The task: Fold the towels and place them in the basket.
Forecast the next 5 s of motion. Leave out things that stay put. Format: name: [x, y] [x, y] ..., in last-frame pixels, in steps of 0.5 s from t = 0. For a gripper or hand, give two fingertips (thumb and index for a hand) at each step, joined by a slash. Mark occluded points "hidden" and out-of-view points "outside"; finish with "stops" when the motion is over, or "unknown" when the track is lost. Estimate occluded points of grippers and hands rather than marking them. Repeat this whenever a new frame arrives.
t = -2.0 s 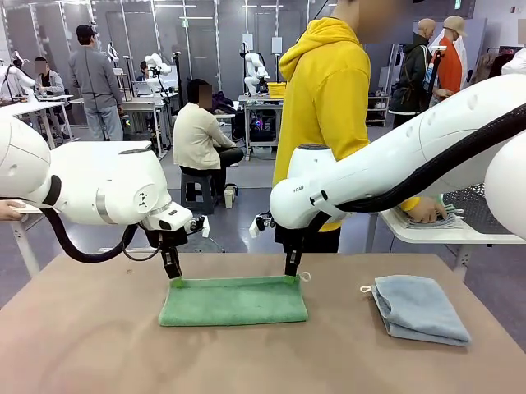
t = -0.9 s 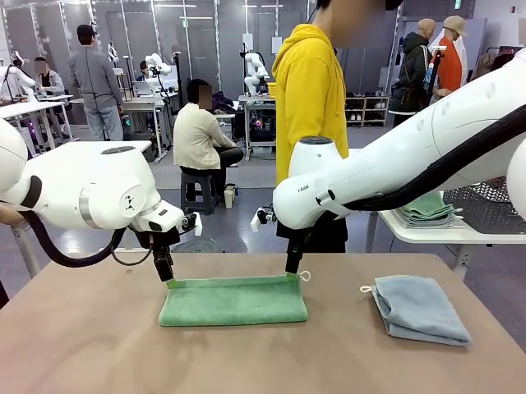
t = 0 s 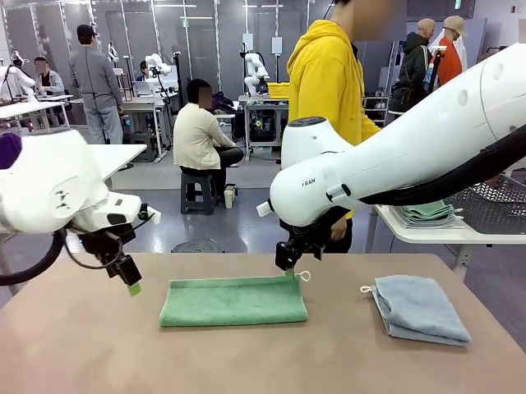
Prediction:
green towel: [234, 301] [234, 301] [234, 301] [234, 301] [234, 301] [234, 301] [234, 301] [234, 301] [235, 301] [236, 300] [266, 296]
dark plastic basket: [488, 202] [485, 194] [452, 170] hidden hidden [399, 167] stops
stack of green and grey towels: [425, 210] [425, 210] [425, 210] [423, 210] hidden [448, 125] hidden hidden hidden hidden hidden
hand on the left: [345, 231]/[339, 240] [374, 242]/[367, 248] [423, 228]/[417, 237] [433, 217]/[430, 227] outside [445, 115]/[455, 121] outside outside outside outside outside
hand on the right: outside outside outside outside outside [377, 148]/[381, 152] [375, 150]/[377, 155] [372, 154]/[371, 161] [376, 151]/[378, 156] [380, 149]/[385, 152] outside
robot's left gripper: [136, 291]/[118, 274] [120, 302]/[98, 285] [112, 284]/[93, 264] stops
robot's right gripper: [317, 258]/[290, 275] [318, 281]/[284, 289] [317, 281]/[283, 290] [316, 287]/[282, 291] [313, 292]/[280, 292] [313, 299]/[280, 298] [311, 304]/[282, 301] [300, 303]/[294, 302] [295, 301]/[292, 301] [295, 298]/[294, 298] [326, 279]/[324, 279]

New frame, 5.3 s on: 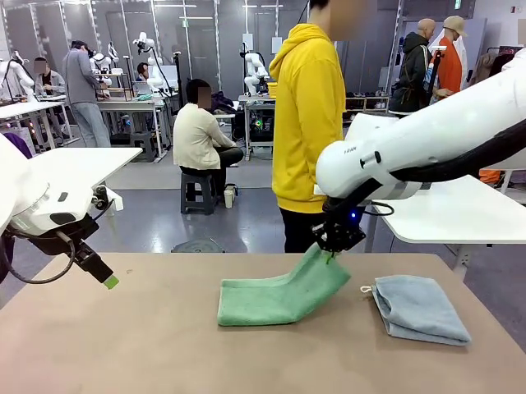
green towel: [284, 293] [270, 295] [260, 296] [257, 297] stops
hand on the left: outside [329, 229]/[321, 237] [324, 230]/[316, 238] [313, 230]/[305, 237] [317, 215]/[310, 221] [310, 209]/[303, 216] [302, 206]/[295, 213] [296, 207]/[290, 213] [291, 208]/[284, 213] [282, 211]/[276, 217] outside
robot's right gripper: [329, 261]/[327, 261] [291, 256]/[289, 256] [254, 266]/[252, 266] [249, 281]/[231, 281] [248, 280]/[225, 280] [257, 272]/[222, 271] [256, 273]/[221, 273] [256, 273]/[221, 273] [256, 273]/[221, 273] [256, 273]/[221, 273] [256, 268]/[220, 264]

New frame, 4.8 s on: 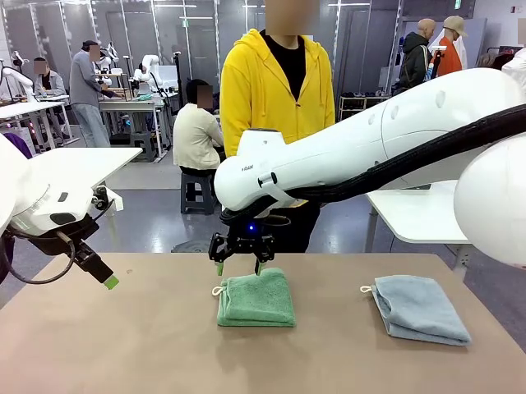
green towel: [256, 300] [256, 300] [256, 300] [256, 300] [256, 300] [255, 299] [252, 298] [249, 297] [250, 297] [252, 292] [283, 285]
hand on the left: outside [246, 222]/[240, 227] [240, 223]/[234, 228] [241, 223]/[236, 229] [259, 224]/[253, 229] [274, 224]/[268, 230] [276, 225]/[271, 231] [267, 226]/[262, 233] [256, 229]/[251, 235] stops
hand on the right: outside outside outside [312, 209]/[316, 216] outside outside outside outside outside outside [334, 220]/[338, 227]
robot's right gripper: [256, 273]/[220, 272] [276, 268]/[243, 257] [298, 285]/[272, 265] [301, 299]/[277, 278] [294, 304]/[271, 283] [285, 304]/[262, 282] [279, 302]/[262, 287] [273, 297]/[268, 293] [273, 296]/[271, 295] [273, 295]/[272, 294] [289, 261]/[287, 260]

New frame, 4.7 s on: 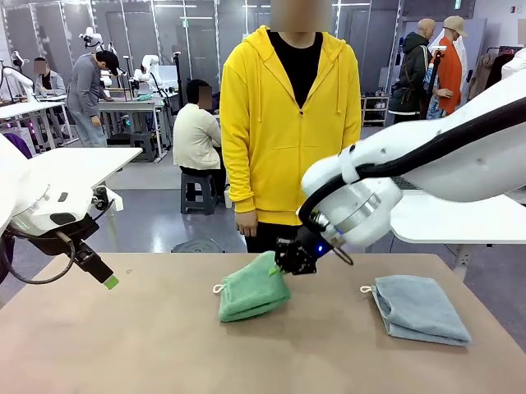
green towel: [253, 289] [303, 282] [353, 277] [386, 277] [398, 283] [403, 290] [406, 295] stops
hand on the left: [256, 231]/[251, 236] [260, 231]/[255, 237] [260, 231]/[255, 238] [261, 231]/[256, 238] [262, 231]/[256, 238] [263, 231]/[258, 237] [266, 230]/[261, 236] [273, 229]/[268, 235] [280, 227]/[274, 234] [281, 232]/[275, 238] [266, 243]/[260, 250]
hand on the right: outside [334, 220]/[338, 227] [336, 223]/[338, 230] [337, 225]/[339, 231] [338, 225]/[340, 232] [339, 226]/[341, 233] [341, 227]/[343, 233] [344, 227]/[345, 234] [346, 227]/[347, 234] [354, 231]/[353, 239] [390, 244]/[395, 257]
robot's right gripper: [273, 278]/[271, 277] [312, 263]/[310, 262] [368, 262]/[366, 261] [396, 256]/[395, 255] [427, 270]/[426, 269] [445, 292]/[427, 285] [452, 292]/[429, 288] [453, 275]/[422, 273] [457, 278]/[425, 275] [456, 278]/[425, 275] [458, 268]/[428, 267]

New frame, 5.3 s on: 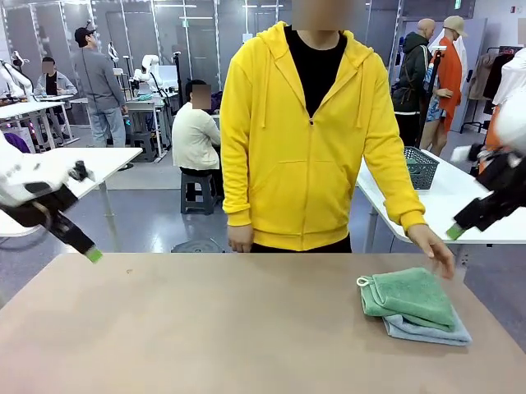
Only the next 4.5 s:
green towel: [407, 298] [397, 266] [402, 205] [407, 166] stops
light blue towel: [419, 310] [406, 276] [405, 211] hidden hidden hidden hidden hidden hidden hidden
hand on the left: [250, 247]/[244, 254] [249, 252]/[243, 259] [285, 251]/[278, 259] [319, 235]/[312, 243] [331, 224]/[324, 232] [339, 222]/[331, 230] [346, 221]/[337, 229] [349, 222]/[340, 230] [352, 223]/[343, 230] [354, 224]/[344, 231]
hand on the right: [432, 257]/[449, 277] [409, 238]/[423, 246] [396, 184]/[411, 185] [389, 154]/[400, 153] outside outside outside outside outside outside
robot's left gripper: [94, 257]/[76, 240] [25, 219]/[9, 209] outside outside outside stops
robot's right gripper: [477, 228]/[452, 235] [514, 213]/[507, 231] outside outside outside stops

